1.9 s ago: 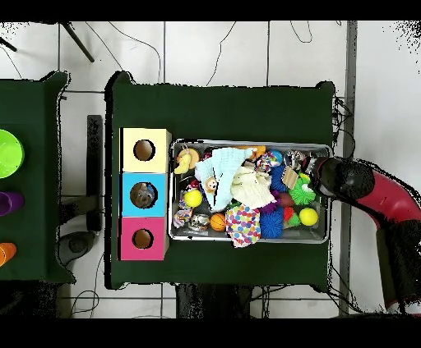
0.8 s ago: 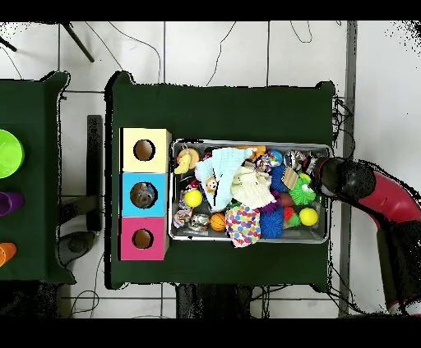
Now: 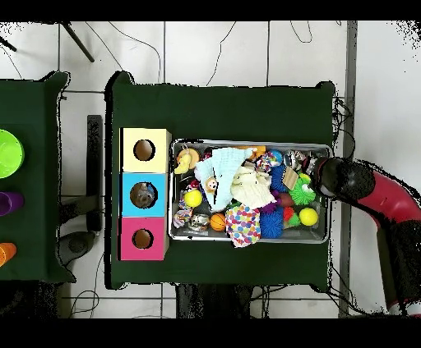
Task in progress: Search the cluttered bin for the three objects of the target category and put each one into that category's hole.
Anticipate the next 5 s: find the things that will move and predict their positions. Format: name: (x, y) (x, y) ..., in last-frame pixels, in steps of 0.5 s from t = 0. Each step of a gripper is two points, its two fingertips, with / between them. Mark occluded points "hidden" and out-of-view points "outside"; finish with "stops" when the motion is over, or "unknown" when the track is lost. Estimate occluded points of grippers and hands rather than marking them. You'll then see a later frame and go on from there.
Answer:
gripper: (305, 163)/(316, 167) (305, 164)/(317, 167) (306, 164)/(317, 167) (306, 164)/(317, 167) (306, 164)/(317, 167) (306, 165)/(317, 168) (305, 165)/(317, 168) (305, 165)/(317, 168) (301, 171)/(313, 174) (302, 180)/(313, 182) (303, 184)/(314, 186)

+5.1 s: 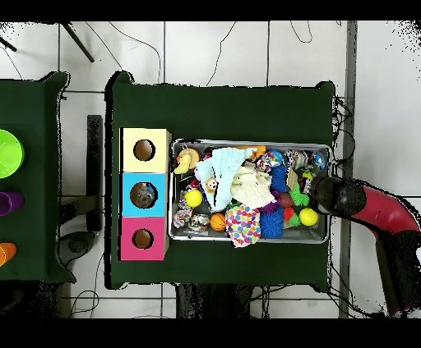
gripper: (303, 184)/(314, 186) (303, 184)/(314, 186) (304, 183)/(315, 185) (308, 180)/(320, 183) (310, 178)/(321, 181) (309, 177)/(320, 180) (304, 175)/(316, 178) (302, 174)/(314, 177) (306, 172)/(318, 174) stops

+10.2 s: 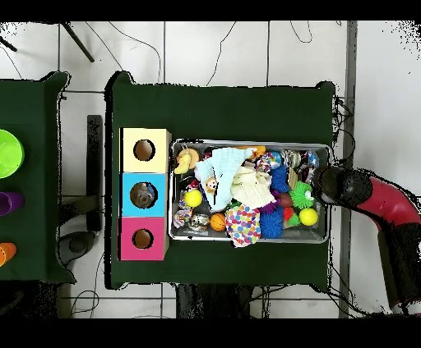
gripper: (309, 174)/(310, 174) (308, 174)/(309, 174) (308, 171)/(308, 171) (306, 169)/(306, 169) (307, 166)/(307, 166) (308, 163)/(308, 163) (313, 157)/(313, 157) (317, 154)/(317, 154) (320, 154)/(320, 154) (318, 155)/(319, 155) (310, 155)/(323, 157)

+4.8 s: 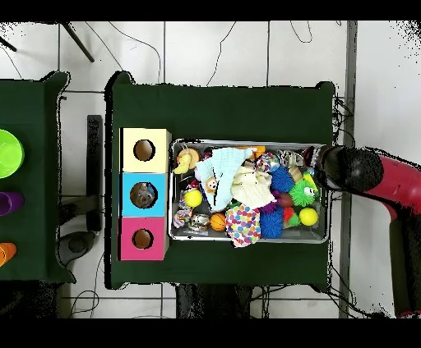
gripper: (311, 154)/(324, 156) (310, 155)/(323, 157) (311, 156)/(324, 158) (311, 160)/(324, 162) (308, 159)/(321, 162) (305, 158)/(318, 160) (302, 161)/(315, 162) (294, 165)/(306, 167) (290, 165)/(302, 166) (289, 158)/(301, 159) (295, 150)/(307, 152)

